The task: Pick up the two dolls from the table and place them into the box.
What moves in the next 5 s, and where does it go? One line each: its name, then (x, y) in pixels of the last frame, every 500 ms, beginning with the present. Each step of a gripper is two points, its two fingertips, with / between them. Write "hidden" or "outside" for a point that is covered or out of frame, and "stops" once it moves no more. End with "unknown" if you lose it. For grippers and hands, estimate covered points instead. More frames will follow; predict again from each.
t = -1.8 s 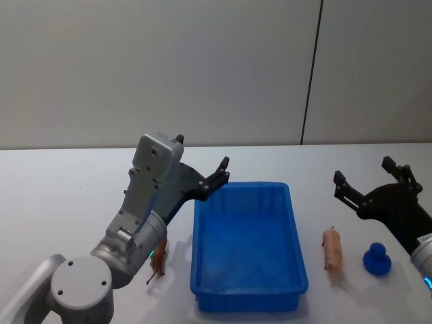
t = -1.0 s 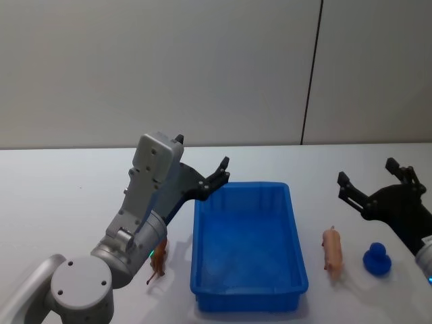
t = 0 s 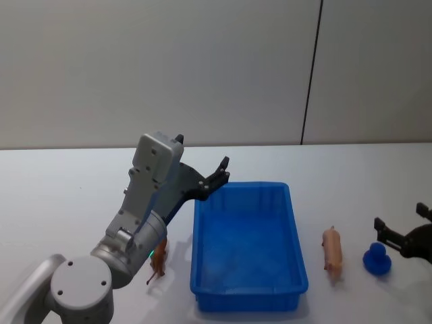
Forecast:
blue rubber duck: (377, 260) (377, 260) (377, 260) (377, 259) (375, 250) (349, 222) (318, 201) (275, 225) (266, 272) stops
robot's right gripper: (377, 225)/(417, 210) (368, 246)/(404, 231) (360, 261)/(394, 246) (361, 264)/(383, 254) (363, 254)/(378, 247) (351, 220)/(364, 214) (306, 205)/(316, 198) (260, 224)/(275, 211) (244, 238)/(272, 212) (271, 234)/(303, 210) (307, 239)/(342, 219)

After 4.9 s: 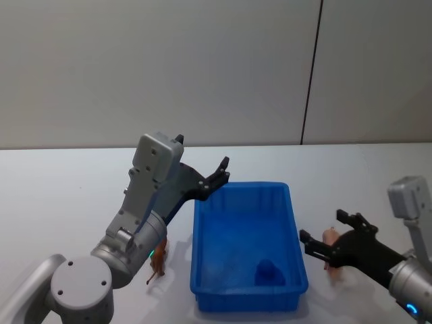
blue rubber duck: (269, 274) (269, 274) (269, 274) (269, 274) (269, 274) (269, 274) (271, 277) (274, 281) (271, 275) stops
pink toy pig: (332, 252) (332, 252) (332, 252) (332, 250) (330, 241) (321, 210) (295, 207) (259, 225) (248, 221) stops
robot's right gripper: (303, 236)/(337, 216) (319, 253)/(354, 235) (320, 263)/(354, 246) (321, 262)/(344, 251) (327, 254)/(340, 248) (322, 223)/(335, 217) (293, 206)/(306, 198) (258, 224)/(281, 206) (265, 229)/(297, 205) (301, 232)/(335, 209) (319, 233)/(354, 211)

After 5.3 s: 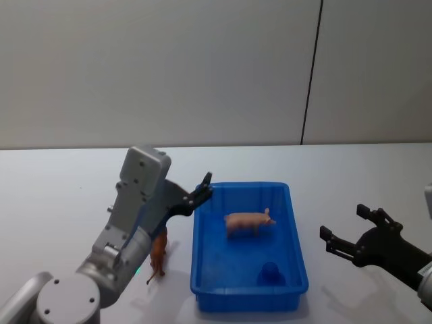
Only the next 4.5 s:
pink toy pig: (248, 221) (248, 221) (248, 221) (248, 221) (248, 221) (248, 221) (248, 221) (248, 221) (252, 220) (258, 218)
brown toy lion: (158, 244) (158, 244) (158, 244) (158, 244) (159, 242) (160, 240) (158, 228) (169, 200) (202, 207) (229, 252)
robot's left gripper: (164, 153)/(207, 173) (139, 191)/(183, 207) (131, 216)/(173, 231) (132, 232)/(171, 245) (141, 237)/(172, 247) (151, 243)/(164, 248) (148, 234)/(160, 239) (151, 201)/(164, 206) (195, 184)/(208, 190) (214, 175)/(240, 191)

